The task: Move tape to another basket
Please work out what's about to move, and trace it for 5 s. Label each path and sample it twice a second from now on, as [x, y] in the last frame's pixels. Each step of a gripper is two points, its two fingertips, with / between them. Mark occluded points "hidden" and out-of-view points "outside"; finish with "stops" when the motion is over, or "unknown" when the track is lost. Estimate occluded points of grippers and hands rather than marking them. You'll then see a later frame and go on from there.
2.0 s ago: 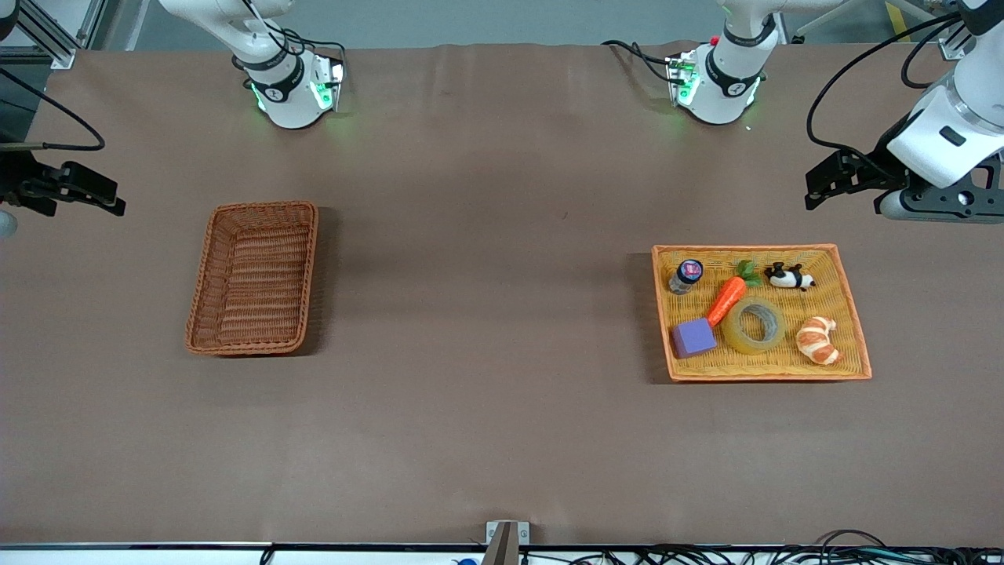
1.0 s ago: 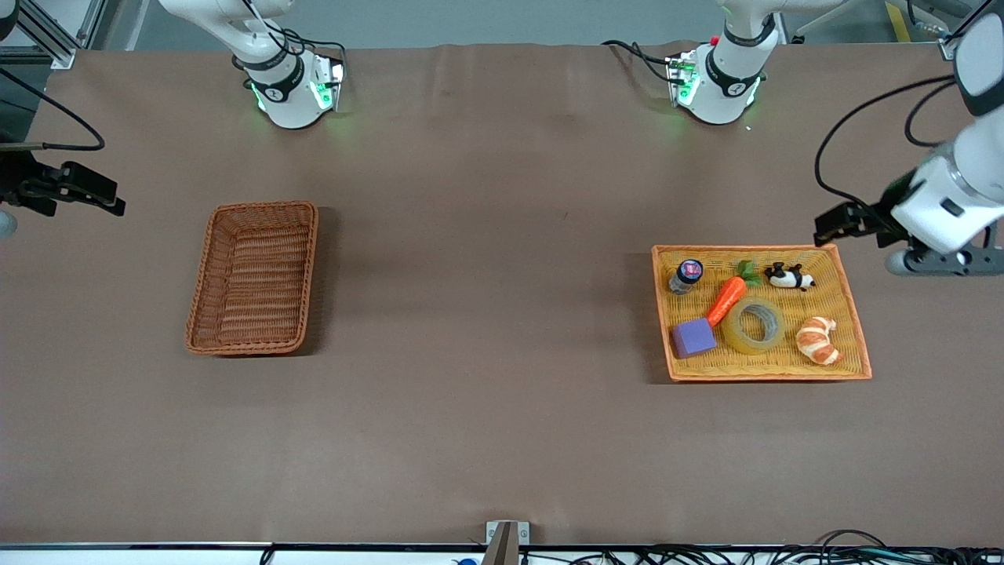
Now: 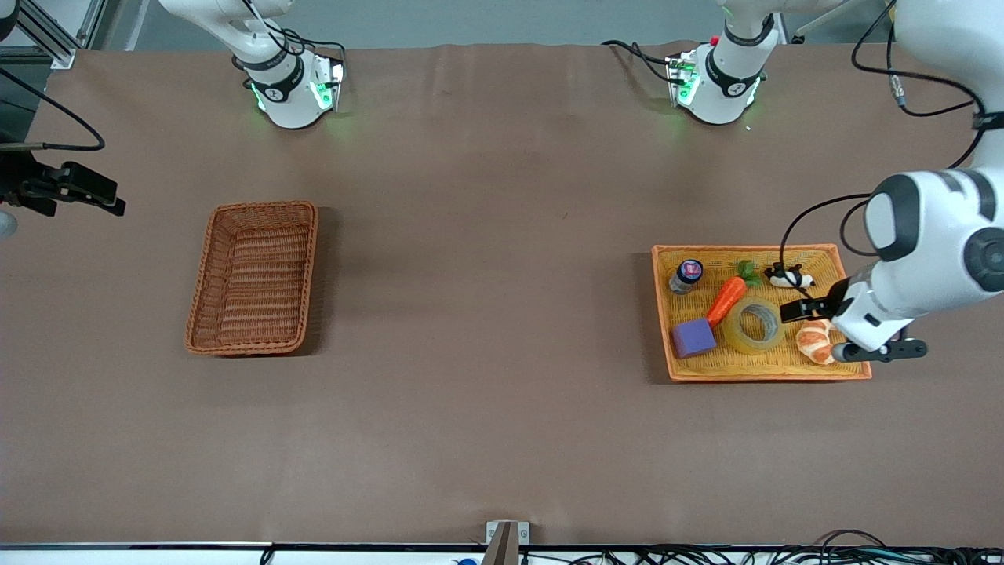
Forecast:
yellowish tape roll: [753, 325] [753, 325] [753, 325] [766, 335] [675, 318] [547, 306] [484, 289] [479, 293] [473, 287] stops
robot's left gripper: [784, 319]/[828, 315] [759, 326]/[798, 322] [759, 320]/[782, 317] [780, 332]/[789, 331] [699, 319]/[710, 318] [558, 303]/[568, 301] [499, 281]/[508, 279] [496, 287]/[506, 284] [488, 278]/[497, 276] [483, 278]/[491, 274] [469, 288]/[494, 276]

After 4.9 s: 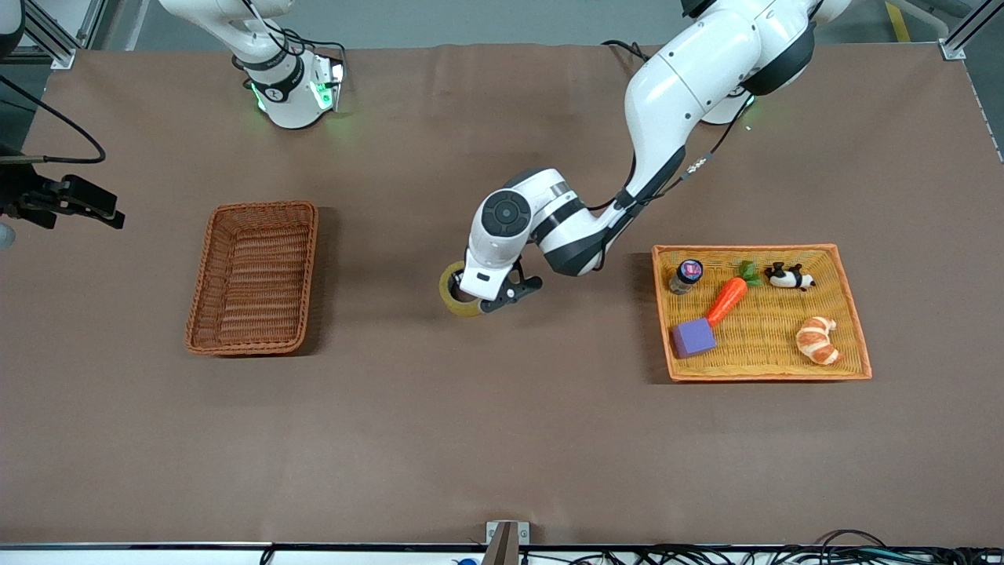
yellowish tape roll: [466, 289] [466, 289] [466, 289] [466, 289] [466, 289] [466, 289] [466, 289] [466, 289] [433, 303] [329, 300] [253, 290]
robot's left gripper: [470, 283]/[491, 274] [523, 320]/[566, 303] [611, 312]/[663, 301] [713, 302]/[772, 300] [789, 261]/[854, 262] [808, 228]/[871, 227] [824, 231]/[886, 230] stops
robot's right gripper: [57, 222]/[120, 222] [95, 242]/[155, 240] [281, 272]/[334, 272] [380, 286]/[425, 287] [409, 292]/[452, 289] [421, 292]/[462, 287] [424, 296]/[463, 290] [434, 297]/[451, 295] [408, 306]/[417, 306] [298, 307]/[310, 307] [208, 298]/[219, 297]

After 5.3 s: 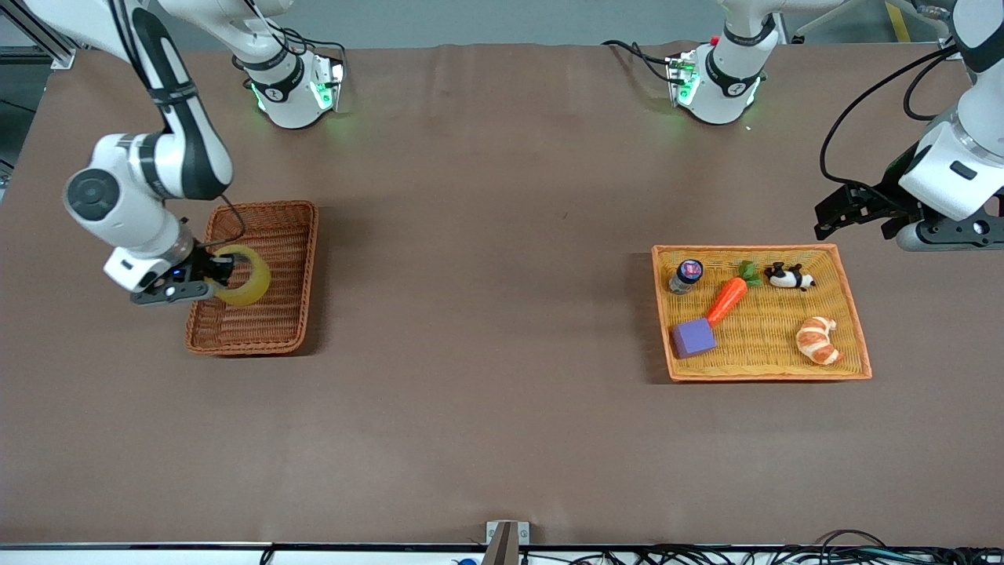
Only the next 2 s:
yellowish tape roll: [240, 275] [250, 274] [260, 273] stops
robot's right gripper: [212, 283]/[222, 281] [232, 275]/[242, 274] [236, 278]/[255, 275] [191, 280]/[236, 274] [115, 250]/[171, 246]

